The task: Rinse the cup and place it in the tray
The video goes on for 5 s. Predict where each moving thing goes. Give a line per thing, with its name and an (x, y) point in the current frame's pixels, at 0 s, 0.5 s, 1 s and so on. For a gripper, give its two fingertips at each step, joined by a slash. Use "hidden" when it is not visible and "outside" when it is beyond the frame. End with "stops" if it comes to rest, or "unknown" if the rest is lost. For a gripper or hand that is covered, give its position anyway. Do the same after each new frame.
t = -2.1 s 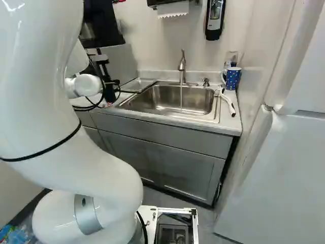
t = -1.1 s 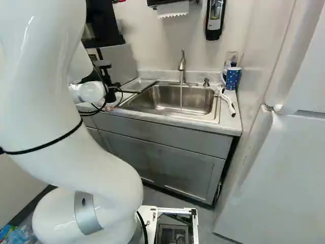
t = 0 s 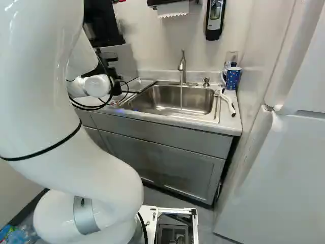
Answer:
black cup: (115, 83) (122, 75) (129, 73) (137, 72) (145, 72) (153, 77) (161, 84) (169, 90) (174, 93) (176, 94) (178, 94)
black robot gripper: (109, 80)/(120, 79) (116, 73)/(127, 72) (123, 71)/(135, 70) (131, 69)/(142, 69) (139, 69)/(150, 69) (147, 74)/(158, 74) (155, 81)/(167, 81) (162, 86)/(175, 86) (168, 90)/(180, 90) (170, 91)/(183, 91) (171, 90)/(184, 90)

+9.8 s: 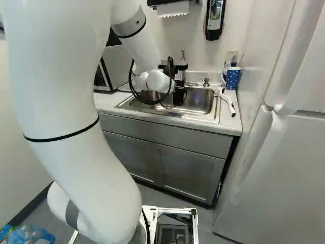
black cup: (179, 93) (179, 93) (179, 93) (179, 93) (179, 93) (179, 93) (178, 93) (173, 92) (166, 87) (162, 81) (161, 77)
black robot gripper: (173, 89)/(185, 89) (173, 89)/(185, 89) (173, 89)/(185, 89) (173, 89)/(185, 89) (173, 89)/(185, 89) (173, 89)/(185, 89) (172, 89)/(184, 89) (167, 88)/(179, 88) (160, 83)/(172, 83) (156, 77)/(168, 77) (155, 73)/(167, 73)

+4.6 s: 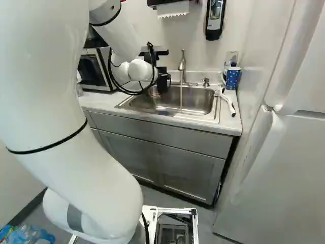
black cup: (161, 80) (161, 76) (161, 72) (160, 70) (160, 70) (160, 70) (159, 69) (159, 68) (159, 67) stops
black robot gripper: (155, 76)/(168, 76) (155, 72)/(167, 72) (154, 68)/(167, 68) (154, 67)/(167, 67) (155, 65)/(167, 68) (156, 64)/(166, 69) (157, 62)/(166, 71) (159, 61)/(165, 72) (161, 61)/(163, 73) (162, 60)/(162, 72) (163, 59)/(161, 72)

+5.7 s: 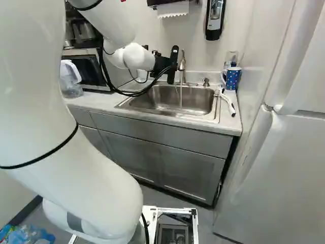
black robot gripper: (163, 59)/(160, 72) (164, 59)/(160, 71) (164, 59)/(159, 71) (164, 60)/(160, 71) (162, 60)/(162, 72) (160, 60)/(163, 72) (159, 61)/(164, 72) (157, 62)/(165, 71) (156, 64)/(166, 70) (155, 65)/(167, 68) (154, 66)/(166, 66)

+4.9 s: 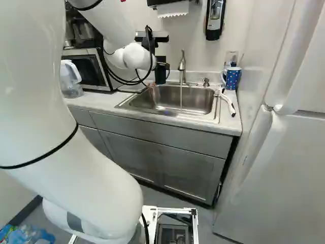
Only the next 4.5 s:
black cup: (160, 70) (160, 69) (153, 63) (146, 58) (139, 58) (136, 61) (136, 66) (137, 71) (138, 75) (139, 78)
black robot gripper: (154, 67)/(167, 67) (154, 65)/(166, 65) (147, 59)/(159, 59) (140, 54)/(152, 54) (133, 55)/(146, 54) (130, 58)/(142, 57) (130, 63)/(142, 63) (131, 69)/(143, 68) (132, 73)/(144, 72) (133, 75)/(145, 75)

